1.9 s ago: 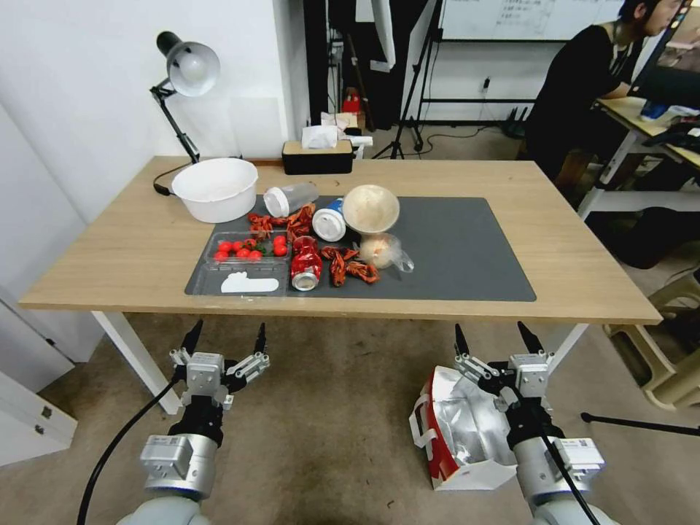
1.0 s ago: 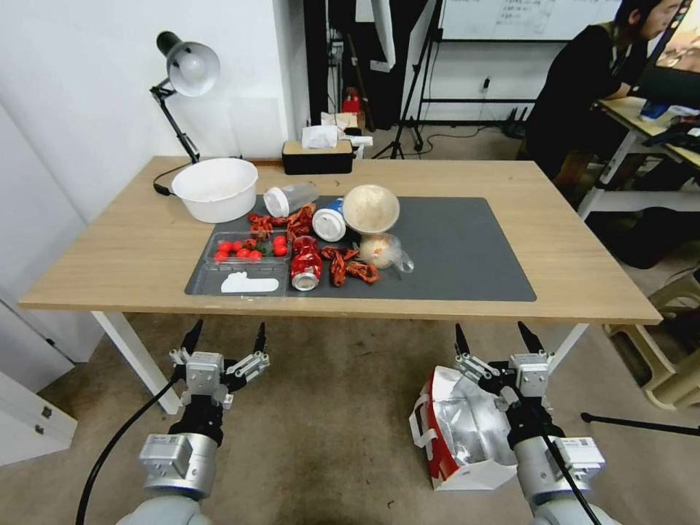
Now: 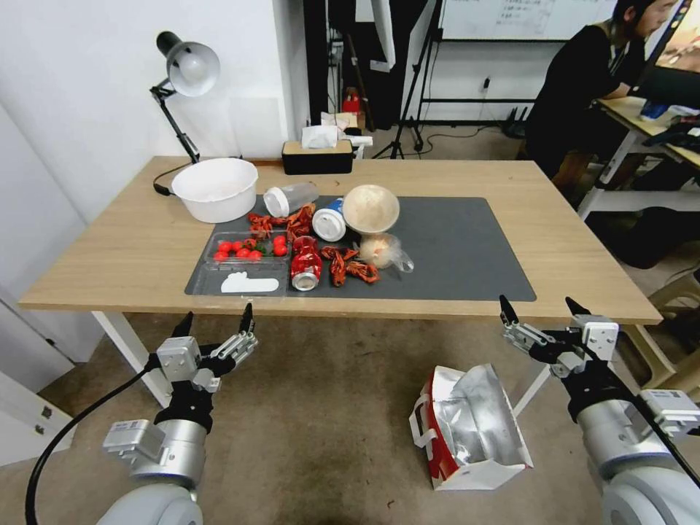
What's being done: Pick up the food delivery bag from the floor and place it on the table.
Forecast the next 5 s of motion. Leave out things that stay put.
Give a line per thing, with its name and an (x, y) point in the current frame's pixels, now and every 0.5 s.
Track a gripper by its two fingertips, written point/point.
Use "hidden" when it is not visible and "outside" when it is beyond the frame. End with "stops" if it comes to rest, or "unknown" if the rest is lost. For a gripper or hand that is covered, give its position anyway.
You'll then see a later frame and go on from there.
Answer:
red and white delivery bag: (468, 429) (468, 429) (471, 427) (474, 424) (477, 421) (479, 418) (481, 415) (483, 413) (486, 411) (489, 409) (491, 406)

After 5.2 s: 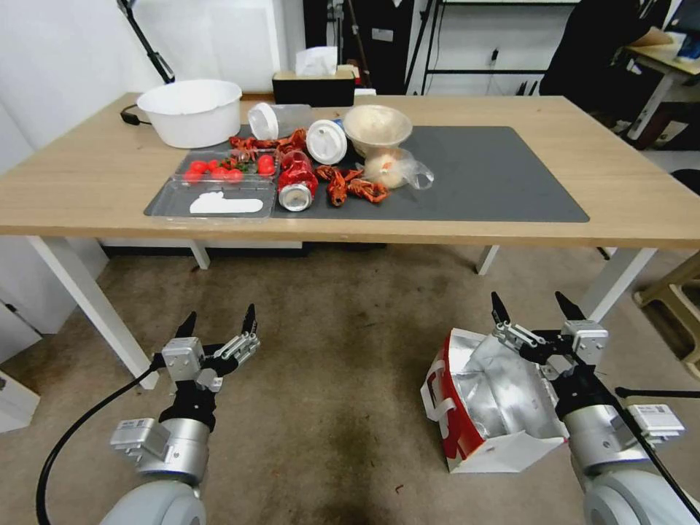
red and white delivery bag: (492, 405) (494, 401) (496, 398) (497, 394) (501, 390) (504, 387) (506, 383) (509, 380) stops
robot's right gripper: (567, 286)/(505, 287) (567, 285)/(505, 286) (567, 285)/(505, 286) (567, 283)/(505, 284) (566, 283)/(505, 285) (566, 283)/(505, 284) (565, 282)/(504, 284) (566, 282)/(504, 284) (565, 281)/(504, 283) (602, 290)/(538, 291) (610, 296)/(554, 296)

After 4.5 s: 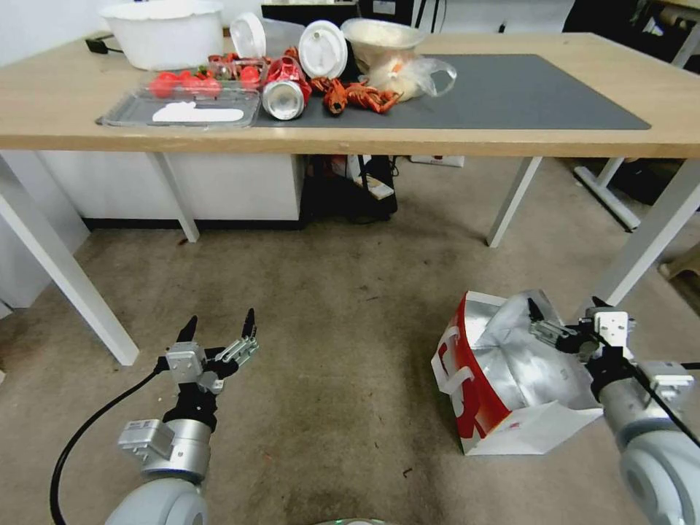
red and white delivery bag: (510, 376) (510, 376) (510, 376) (510, 376) (511, 377) (502, 378) (486, 380) (451, 382) (459, 400) (464, 410) (463, 415)
robot's right gripper: (602, 290)/(538, 291) (610, 296)/(554, 296) (590, 302)/(541, 301) (577, 311)/(542, 311) (560, 320)/(550, 320) (553, 321)/(553, 321) (509, 297)/(509, 298) (461, 282)/(461, 282) (463, 298)/(463, 298) (464, 310)/(464, 310) (464, 312)/(464, 312)

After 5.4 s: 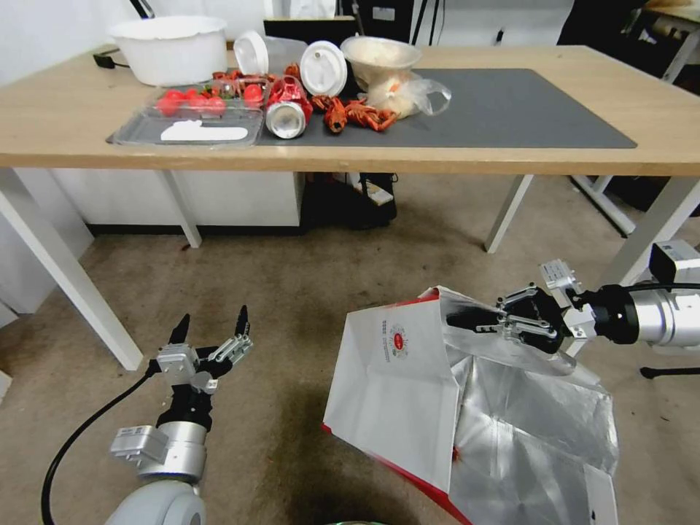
red and white delivery bag: (464, 417) (468, 424) (468, 425) (467, 426) (468, 427) (469, 428) stops
robot's right gripper: (463, 315)/(463, 315) (463, 321)/(463, 321) (463, 323)/(463, 323) (461, 324)/(461, 324) (461, 325)/(461, 325) (461, 326)/(461, 326) (461, 326)/(461, 326) (460, 330)/(460, 331) stops

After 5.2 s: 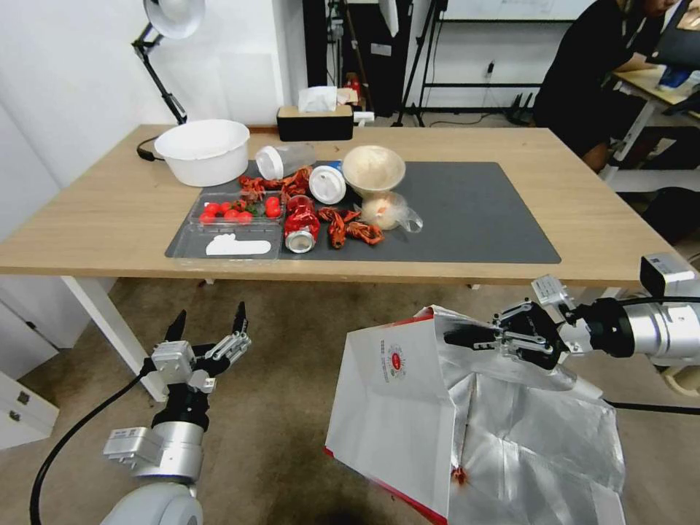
red and white delivery bag: (468, 433) (468, 433) (468, 433) (469, 432) (470, 431) (470, 429) (469, 421) (466, 408) (475, 294) (493, 206) (498, 201)
robot's right gripper: (460, 334)/(460, 334) (460, 333)/(460, 334) (461, 333)/(461, 334) (461, 333)/(461, 333) (462, 331)/(462, 332) (463, 331)/(463, 331) (463, 329)/(463, 329) (463, 308)/(463, 308) (506, 163)/(506, 163) (553, 84)/(553, 84) (569, 96)/(568, 96)

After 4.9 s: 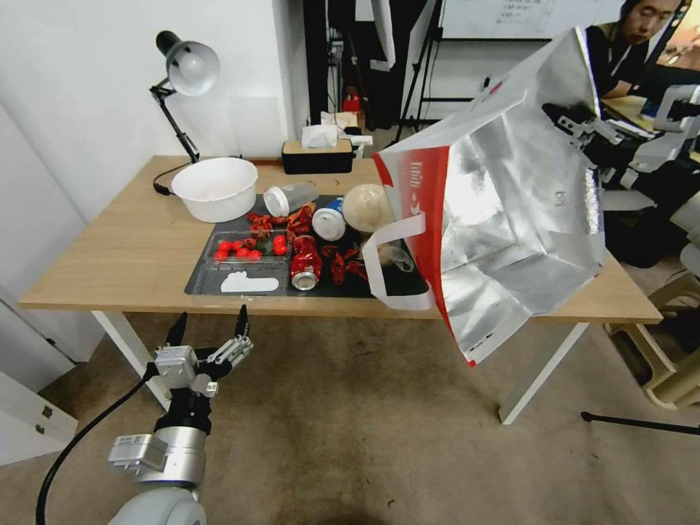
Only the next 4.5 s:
red and white delivery bag: (494, 199) (514, 207) (528, 208) (529, 201) (524, 200) (519, 198) (515, 196) (506, 194) (498, 194) (498, 194)
robot's left gripper: (199, 307)/(256, 300) (203, 308)/(259, 301) (203, 308)/(260, 302) (204, 308)/(261, 302) (206, 309)/(263, 303) (210, 309)/(266, 304) (215, 309)/(271, 305) (216, 309)/(272, 305) (210, 309)/(267, 305) (209, 310)/(266, 306)
robot's right gripper: (564, 96)/(564, 96) (601, 98)/(601, 98) (609, 136)/(609, 136) (606, 144)/(606, 144) (612, 148)/(612, 148) (621, 147)/(621, 147) (654, 133)/(625, 130) (638, 114)/(586, 119) (564, 161)/(526, 190) (551, 252)/(499, 275)

